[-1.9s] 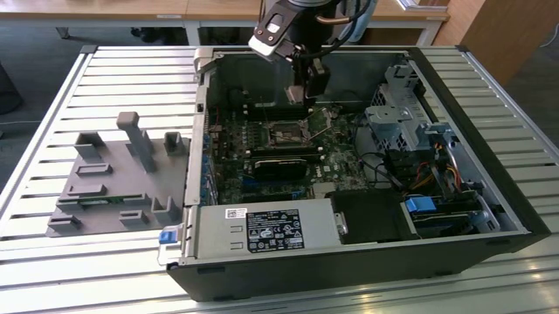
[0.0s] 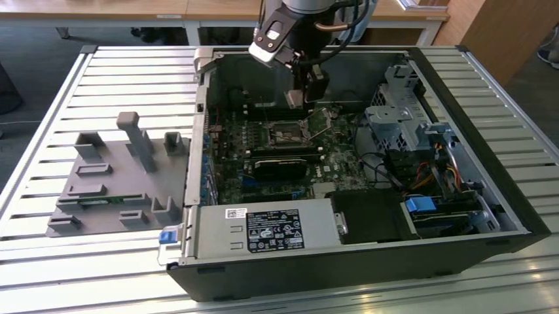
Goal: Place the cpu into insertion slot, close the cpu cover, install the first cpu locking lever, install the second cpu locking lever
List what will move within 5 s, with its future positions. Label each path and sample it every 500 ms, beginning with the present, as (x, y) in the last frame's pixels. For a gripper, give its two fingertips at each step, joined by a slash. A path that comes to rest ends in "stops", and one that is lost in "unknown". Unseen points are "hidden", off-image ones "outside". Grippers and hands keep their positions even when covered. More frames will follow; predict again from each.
square silver CPU: (299, 98) (299, 98) (299, 98) (298, 99) (298, 100) (298, 102) (297, 105) (296, 107) (296, 110) (295, 112) (294, 115)
gripper: (306, 114)/(299, 98) (306, 115)/(299, 98) (306, 115)/(299, 99) (306, 116)/(299, 99) (306, 116)/(298, 100) (305, 118)/(298, 102) (304, 121)/(298, 105) (303, 123)/(299, 107) (303, 126)/(298, 110) (302, 129)/(297, 113) (301, 131)/(296, 115)

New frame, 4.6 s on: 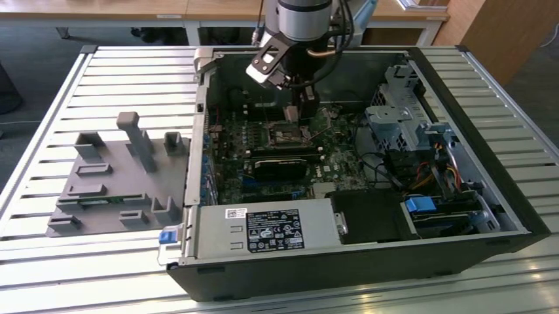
square silver CPU: (295, 113) (294, 115) (293, 117) (292, 120) (291, 122) (291, 124) (290, 125) (290, 127) stops
gripper: (302, 129)/(297, 113) (301, 131)/(296, 116) (299, 133)/(295, 117) (298, 135)/(294, 119) (295, 137)/(291, 122) (294, 139)/(291, 123) (293, 141)/(290, 125) stops

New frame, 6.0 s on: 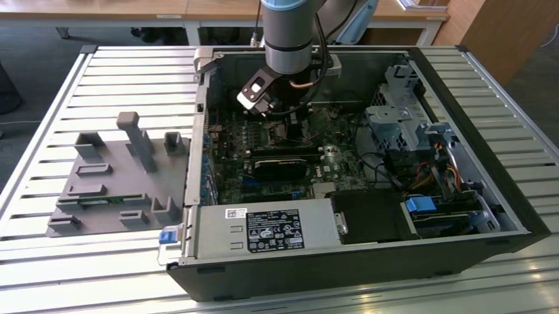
gripper: (290, 146)/(287, 131) (290, 146)/(287, 131) (290, 146)/(287, 131) (291, 147)/(287, 129) (291, 146)/(287, 128) (290, 142)/(288, 129) (290, 139)/(288, 131) (289, 135)/(289, 134) stops

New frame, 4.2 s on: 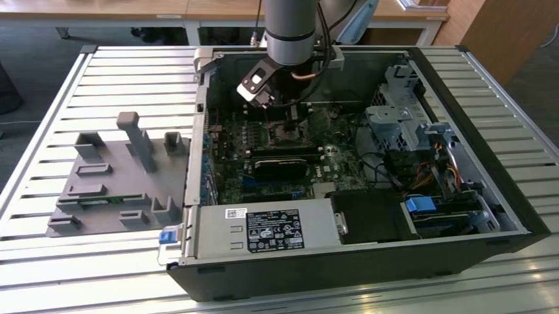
gripper: (289, 134)/(289, 134) (289, 134)/(289, 134) (289, 133)/(289, 133) (289, 133)/(289, 132) (289, 131)/(289, 131) (290, 128)/(290, 128) (290, 128)/(290, 128) (290, 129)/(290, 129) (290, 124)/(290, 124) stops

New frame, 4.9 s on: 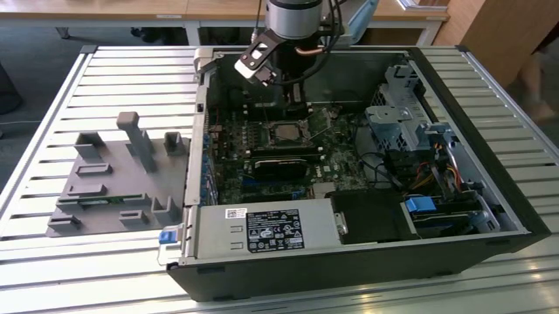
gripper: (290, 121)/(290, 121) (291, 122)/(291, 122) (299, 122)/(298, 122) (300, 118)/(300, 118) (303, 118)/(303, 118) (308, 118)/(308, 118) (312, 118)/(312, 118) (315, 118)/(315, 118) (319, 117)/(319, 117) (324, 117)/(324, 117) (327, 117)/(327, 117)

